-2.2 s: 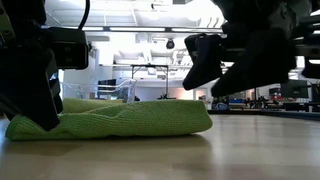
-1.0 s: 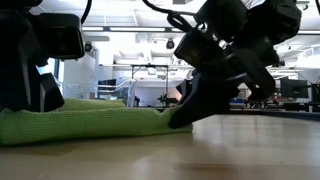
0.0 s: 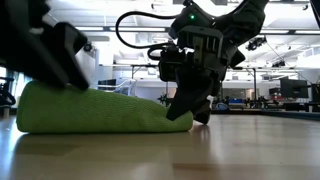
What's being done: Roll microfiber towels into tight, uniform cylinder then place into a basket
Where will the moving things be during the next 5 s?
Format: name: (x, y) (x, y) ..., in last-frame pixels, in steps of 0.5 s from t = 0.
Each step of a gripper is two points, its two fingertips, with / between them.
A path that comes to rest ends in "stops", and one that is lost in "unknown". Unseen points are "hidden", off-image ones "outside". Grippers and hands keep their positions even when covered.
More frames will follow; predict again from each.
green microfiber towel: (102, 111) (103, 114) (104, 116) (102, 118) (94, 123) (106, 114) (114, 117) (116, 118) (109, 116) (103, 119) (106, 117)
robot's left gripper: (87, 72)/(66, 66) (52, 129)/(38, 137) (47, 136)/(44, 140) (49, 136)/(48, 137) (48, 112)/(43, 107) (87, 84)/(78, 85) (84, 106)/(76, 112) (60, 131)/(60, 131) (54, 133)/(54, 133) (53, 133)/(53, 132) (45, 99)/(37, 88)
robot's right gripper: (180, 138)/(180, 139) (179, 137)/(179, 139) (192, 73)/(179, 78) (170, 110)/(162, 100) (173, 135)/(167, 129) (183, 135)/(183, 135) (184, 127)/(184, 128) (179, 98)/(174, 106) (184, 90)/(172, 84) (170, 123)/(161, 115) (177, 120)/(175, 121)

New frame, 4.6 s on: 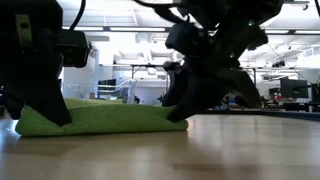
green microfiber towel: (102, 120) (107, 116) (115, 118) (119, 117) (119, 116) (115, 119) (113, 116) (116, 112) (118, 113) (120, 115) (116, 117)
robot's left gripper: (51, 131)/(51, 129) (50, 84)/(39, 71) (77, 96)/(60, 91) (68, 130)/(58, 130) (69, 129)/(62, 127) (71, 128)/(65, 125) (73, 99)/(63, 92) (93, 72)/(83, 66) (78, 122)/(75, 122) (69, 130)/(68, 129) (71, 128)/(71, 127)
robot's right gripper: (168, 123)/(161, 117) (180, 119)/(179, 119) (181, 120)/(181, 121) (182, 97)/(178, 105) (185, 72)/(173, 69) (178, 122)/(166, 110) (177, 140)/(173, 136) (180, 137)/(179, 138) (180, 135)/(180, 136) (200, 81)/(189, 88) (180, 111)/(171, 101)

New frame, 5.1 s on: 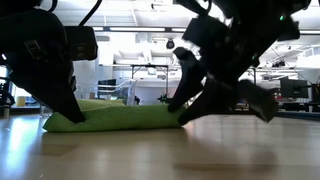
green microfiber towel: (114, 118) (111, 118) (103, 120) (104, 114) (110, 111) (117, 113) (121, 114) (124, 113) (123, 109) (119, 90) (111, 61)
robot's left gripper: (70, 127)/(69, 126) (65, 128)/(64, 127) (65, 127)/(64, 127) (70, 111)/(65, 108) (112, 63)/(111, 53) (149, 79)/(147, 84) (131, 115)/(131, 122) (126, 126)/(129, 129) (127, 120)/(127, 120) (132, 73)/(132, 73) (116, 45)/(116, 45)
robot's right gripper: (177, 118)/(169, 108) (170, 105)/(162, 93) (163, 129)/(157, 118) (170, 137)/(169, 137) (173, 124)/(173, 124) (174, 123)/(174, 124) (172, 122)/(172, 123) (193, 74)/(189, 89) (230, 27)/(220, 39) outside/(244, 4) outside/(252, 8)

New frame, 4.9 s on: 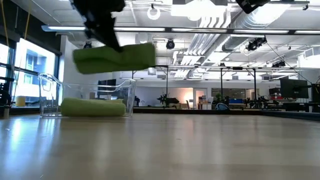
green microfiber towel: (114, 58) (98, 69) (87, 94) (85, 98) stops
robot's left gripper: (124, 45)/(124, 45) (104, 57)/(104, 57) (94, 84)/(94, 84) (91, 89)/(91, 89) (85, 75)/(84, 75) (93, 27)/(94, 24) outside (78, 5)/outside (107, 33)/(107, 24) (113, 47)/(113, 41) (101, 52)/(103, 47)
robot's right gripper: outside/(250, 2) (268, 29)/(259, 36) (268, 36)/(260, 42) (268, 41)/(261, 48) (267, 48)/(260, 54) (255, 37)/(251, 43) (248, 36)/(243, 42) (249, 43)/(244, 49) (250, 51)/(245, 56) (251, 56)/(246, 61) (251, 58)/(247, 63)

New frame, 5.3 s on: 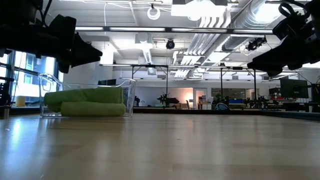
robot's left gripper: (101, 52)/(103, 48) (96, 38)/(98, 33) (85, 21)/(86, 15) (73, 12)/(74, 5) (68, 13)/(69, 6) (73, 20)/(74, 14) (80, 46)/(83, 42) stops
robot's right gripper: (252, 61)/(247, 66) (252, 62)/(248, 67) (252, 61)/(248, 66) (243, 53)/(241, 57) (246, 56)/(249, 59) (265, 64)/(271, 66) (280, 65)/(288, 66) stops

